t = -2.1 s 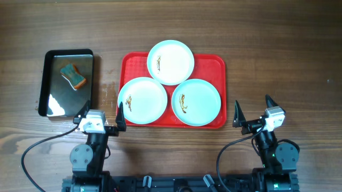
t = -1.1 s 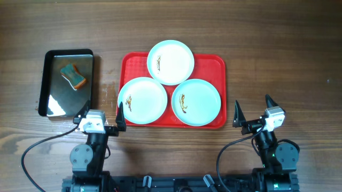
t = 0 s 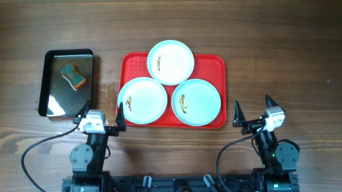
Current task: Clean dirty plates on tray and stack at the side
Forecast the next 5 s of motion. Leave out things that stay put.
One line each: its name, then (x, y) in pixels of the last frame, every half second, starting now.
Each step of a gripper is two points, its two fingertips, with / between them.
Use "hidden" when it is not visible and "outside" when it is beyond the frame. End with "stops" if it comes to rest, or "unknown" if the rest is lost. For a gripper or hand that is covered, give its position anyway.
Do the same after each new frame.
robot's left gripper: (89, 102)/(118, 104) (128, 106)/(149, 126) (131, 107)/(147, 130) (120, 111)/(137, 115) (74, 99)/(92, 77) (73, 89)/(89, 66) (65, 84)/(80, 66) (76, 85)/(86, 75) (67, 88)/(83, 71) (69, 73)/(71, 72) (74, 86)/(82, 78)

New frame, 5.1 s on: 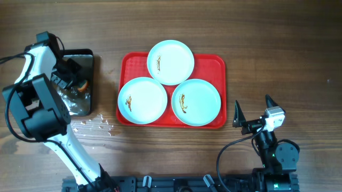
green and orange sponge: (77, 82) (76, 79) (63, 64) (68, 79) (67, 76) hidden (32, 32) hidden hidden (73, 65) (140, 92)
robot's left gripper: (79, 82)/(80, 81) (80, 81)/(80, 81) (53, 52)/(53, 52) (55, 65)/(55, 65) (61, 72)/(61, 72) (61, 69)/(61, 68) (57, 57)/(58, 57) (59, 77)/(59, 77) (59, 72)/(59, 72) (81, 72)/(81, 72) (140, 95)/(140, 95)
robot's right gripper: (237, 101)/(265, 95) (237, 101)/(266, 95) (237, 101)/(266, 95) (237, 101)/(266, 95) (237, 101)/(266, 95) (237, 101)/(266, 95) (237, 101)/(265, 95) (237, 101)/(265, 95) (237, 101)/(265, 95) (238, 101)/(267, 95) (225, 116)/(246, 96)

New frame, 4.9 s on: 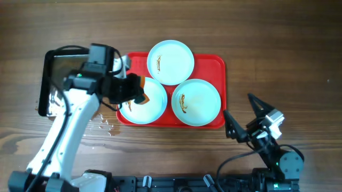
green and orange sponge: (141, 91) (136, 97) (134, 96) (133, 97) (131, 99) (131, 99) (135, 99) (140, 99) (143, 99) (145, 101) (148, 103)
robot's left gripper: (141, 91)/(141, 91) (137, 93)/(137, 93) (134, 91)/(135, 91) (134, 91)/(134, 91) (128, 94)/(128, 94) (128, 94)/(128, 94) (128, 94)/(128, 94) (139, 92)/(139, 92) (143, 98)/(146, 96) (144, 99)/(149, 97) (144, 96)/(146, 95)
robot's right gripper: (225, 110)/(249, 94) (218, 92)/(219, 63) (215, 50)/(220, 22) (194, 39)/(213, 30) (163, 79)/(172, 76) (161, 90)/(167, 88) (164, 93)/(165, 93) stops

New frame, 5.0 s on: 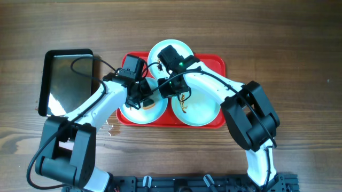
green and orange sponge: (148, 103) (148, 104) (134, 110) (150, 104) (133, 115) (136, 101) (130, 100) (124, 99) (119, 97) (119, 97) (128, 96)
light blue plate: (143, 100) (143, 101) (143, 101) (144, 101) (143, 101) (154, 82) hidden hidden hidden (179, 77) (249, 54)
robot's left gripper: (144, 96)/(146, 95) (145, 96)/(145, 96) (128, 106)/(128, 106) (147, 98)/(147, 98) (126, 113)/(126, 113) (127, 94)/(127, 94) (126, 95)/(126, 95) (125, 94)/(126, 94) (110, 91)/(110, 91) (109, 92)/(109, 92) (124, 90)/(124, 90)
robot's right gripper: (165, 94)/(165, 94) (165, 94)/(165, 94) (165, 95)/(165, 95) (166, 95)/(166, 95) (165, 96)/(166, 96) (176, 75)/(176, 75) (185, 59)/(185, 59) (187, 57)/(187, 56) (185, 60)/(185, 59) (193, 62)/(193, 62) (288, 73)/(288, 73)

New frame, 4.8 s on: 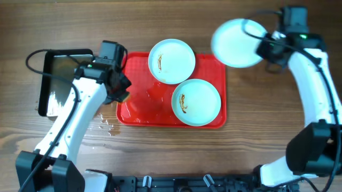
green and orange sponge: (123, 96) (135, 95) (138, 96) (140, 96) (139, 96) (136, 97) (138, 97) (145, 99) (147, 101) (148, 101) (150, 103)
light blue plate: (239, 43) (262, 69) stops
light blue plate: (172, 61) (172, 61) (172, 61) (172, 61) (154, 78) (145, 91) (145, 94) stops
robot's left gripper: (116, 90)/(116, 90) (128, 89)/(128, 89) (133, 89)/(133, 89) (134, 89)/(134, 89) (133, 89)/(133, 89) (126, 90)/(126, 90) (133, 93)/(133, 93) (141, 93)/(143, 92) (140, 98)/(152, 92) (146, 99)/(149, 98) (149, 101)/(149, 101)
robot's right gripper: (264, 51)/(264, 51) (276, 68)/(286, 81) (184, 56)/(207, 55) (189, 63)/(198, 62) (181, 67)/(181, 67) (167, 90)/(168, 90) (164, 90)/(171, 90) (167, 90)/(168, 90) stops

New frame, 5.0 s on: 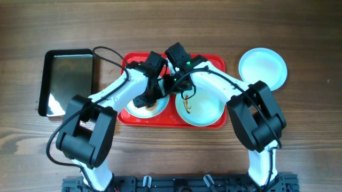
green and orange sponge: (150, 103) (128, 103) (140, 96) (136, 95) (129, 95) (122, 95) (126, 95) (127, 95) (130, 95) (138, 100) (138, 105)
light blue plate: (145, 95) (143, 95) (144, 94) (145, 92) (146, 89) (147, 86) (166, 60) (163, 81) (157, 89) (153, 92) (150, 94)
robot's left gripper: (149, 101)/(149, 101) (127, 101)/(127, 101) (140, 92)/(140, 92) (153, 90)/(153, 90) (125, 96)/(125, 96) (118, 96)/(118, 96) (127, 93)/(127, 93) (127, 92)/(127, 92) (130, 90)/(130, 90) (141, 99)/(141, 99) (134, 103)/(134, 103)
robot's right gripper: (168, 90)/(168, 90) (166, 92)/(166, 91) (167, 91)/(167, 91) (168, 90)/(168, 90) (167, 91)/(167, 91) (169, 85)/(169, 85) (194, 44)/(195, 44) (178, 64)/(178, 64) (176, 81)/(176, 81) (173, 85)/(173, 85) (171, 86)/(171, 86)

